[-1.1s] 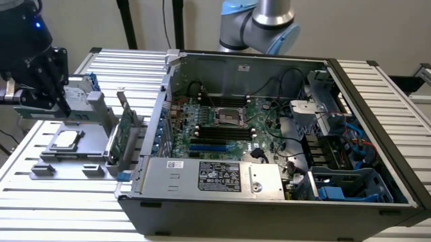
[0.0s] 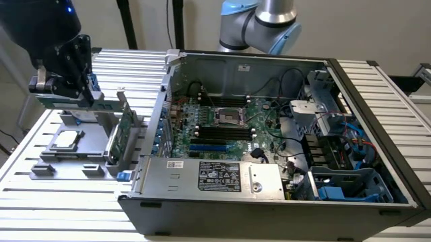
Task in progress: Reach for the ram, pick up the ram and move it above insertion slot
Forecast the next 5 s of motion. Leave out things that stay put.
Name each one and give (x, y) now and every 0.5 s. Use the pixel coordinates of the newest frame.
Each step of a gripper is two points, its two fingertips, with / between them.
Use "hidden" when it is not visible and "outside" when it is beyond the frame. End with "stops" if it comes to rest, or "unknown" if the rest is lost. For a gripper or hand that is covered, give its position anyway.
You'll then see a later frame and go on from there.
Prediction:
green RAM module: (80, 104) (95, 102) (109, 100) (123, 99) (137, 98) (149, 98) (161, 97) (176, 97) (187, 95) (197, 93) (202, 89)
gripper: (94, 105)/(93, 107) (108, 103)/(108, 104) (123, 101)/(123, 102) (137, 100)/(137, 101) (151, 99)/(151, 101) (165, 99)/(164, 101) (178, 99)/(178, 101) (191, 98)/(191, 100) (201, 96)/(201, 98) (210, 94)/(210, 95) (215, 90)/(216, 92)

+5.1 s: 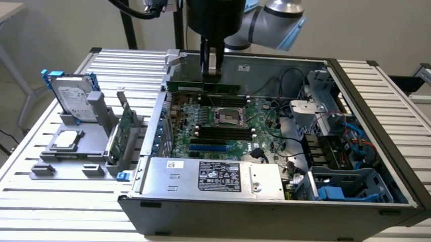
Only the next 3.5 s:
green RAM module: (203, 88) (207, 82) (212, 77) (216, 73) (220, 72) (223, 72) stops
gripper: (216, 89)/(216, 91) (219, 84)/(219, 85) (222, 78)/(222, 79) (226, 74)/(226, 75) (230, 72)/(231, 73) (233, 72)/(233, 73) stops

